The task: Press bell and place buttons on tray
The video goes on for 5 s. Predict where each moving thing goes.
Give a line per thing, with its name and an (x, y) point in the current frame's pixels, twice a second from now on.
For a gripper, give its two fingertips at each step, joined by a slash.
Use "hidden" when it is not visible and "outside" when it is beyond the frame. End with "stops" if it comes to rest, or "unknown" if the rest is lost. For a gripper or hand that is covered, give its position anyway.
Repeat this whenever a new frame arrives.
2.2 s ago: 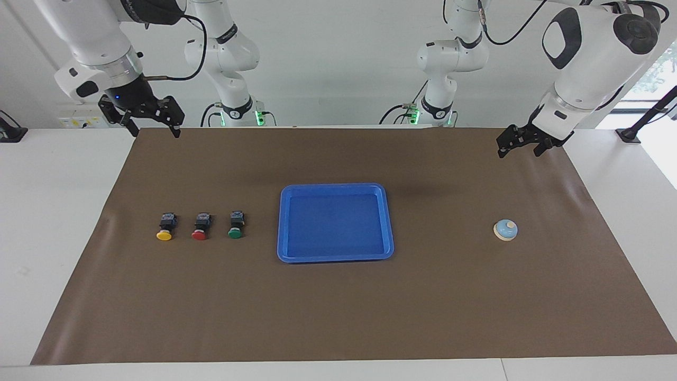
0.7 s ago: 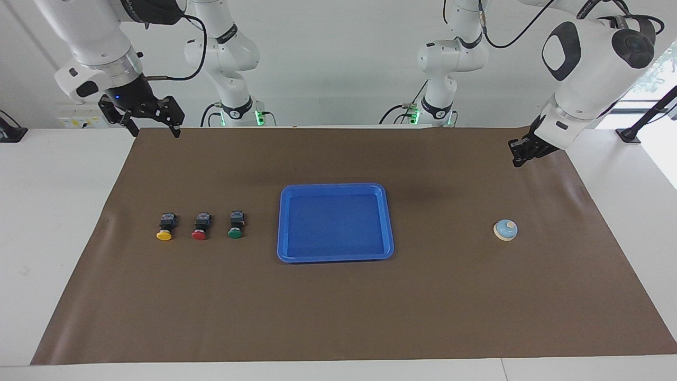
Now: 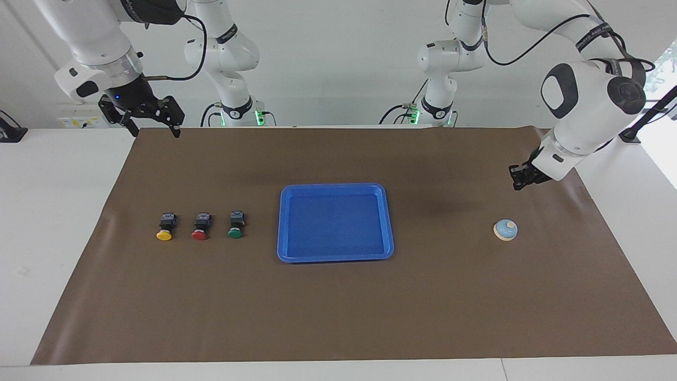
yellow push button: (166, 226) (166, 226) (166, 226) (166, 226) (166, 226) (166, 226) (166, 226) (166, 226) (168, 226) (172, 226) (250, 219)
robot's left gripper: (517, 199)/(518, 199) (519, 213)/(519, 213) (512, 217)/(512, 217) (511, 224)/(511, 224) (512, 224)/(512, 224) (520, 205)/(528, 205) (513, 174)/(545, 175) (511, 149)/(543, 148) (507, 146)/(538, 144) stops
robot's right gripper: (137, 133)/(175, 135) (124, 131)/(162, 134) (125, 133)/(164, 134) (130, 139)/(167, 140) (124, 146)/(161, 147) (109, 190)/(143, 190) (141, 225)/(172, 223) (150, 221)/(180, 218) (152, 227)/(175, 225) (164, 226)/(178, 225) (253, 215)/(266, 217)

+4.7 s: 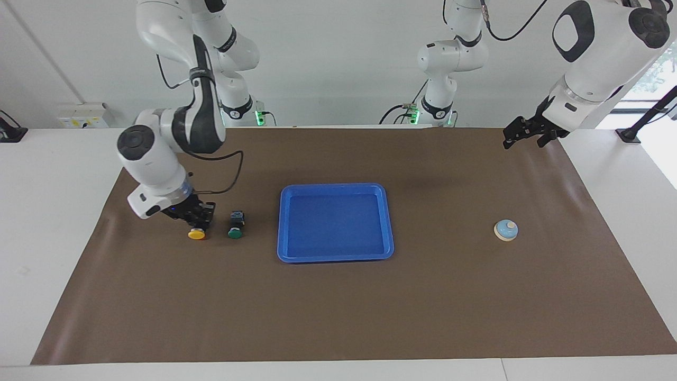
yellow push button: (198, 225) (280, 215) (301, 223) stops
red push button: (201, 226) (201, 226) (201, 226) (201, 226) (201, 226) (201, 226) (201, 226) (201, 226) (204, 225) (251, 217) (319, 220)
robot's right gripper: (190, 223)/(204, 223) (278, 212)/(290, 214) (295, 221)/(307, 222) (278, 217)/(306, 220) (207, 221)/(237, 223) (190, 221)/(219, 222) (185, 222)/(214, 222) (194, 223)/(210, 222) (201, 220)/(214, 220) (278, 208)/(292, 209) (317, 215)/(329, 216)

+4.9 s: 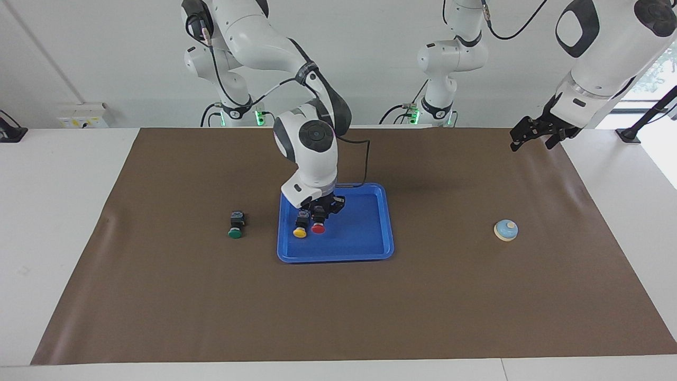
green push button: (236, 224) (236, 224) (236, 224) (236, 224) (236, 224) (236, 224) (236, 225) (256, 223) (313, 218) (339, 220) (345, 219)
robot's right gripper: (314, 215)/(326, 216) (319, 220)/(331, 221) (306, 213)/(331, 217) (229, 210)/(259, 214) (214, 221)/(243, 223) (223, 220)/(252, 220) (231, 222)/(245, 222) (244, 220)/(257, 220) (319, 211)/(332, 212) (333, 217)/(345, 218) (340, 215)/(352, 217)

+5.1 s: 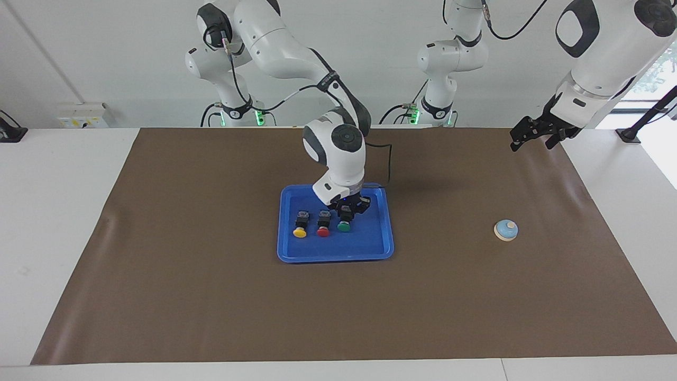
robot's left gripper: (516, 147)/(548, 145) (516, 147)/(548, 145) (516, 147)/(548, 145) (517, 147)/(549, 145) (520, 147)/(552, 144) (519, 150)/(542, 148) (532, 164)/(533, 164) (537, 188)/(537, 188) (531, 206)/(531, 206) (519, 217)/(519, 217) (512, 223)/(512, 223)
robot's right gripper: (340, 214)/(355, 216) (314, 209)/(344, 214) (226, 197)/(261, 198) (163, 166)/(200, 166) (148, 165)/(185, 167) stops

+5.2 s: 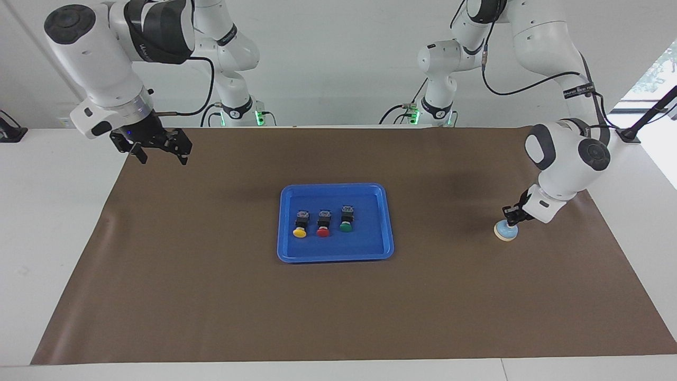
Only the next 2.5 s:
robot's left gripper: (512, 222)/(513, 222) (510, 193)/(532, 192) (509, 159)/(540, 158) (504, 155)/(536, 155) stops

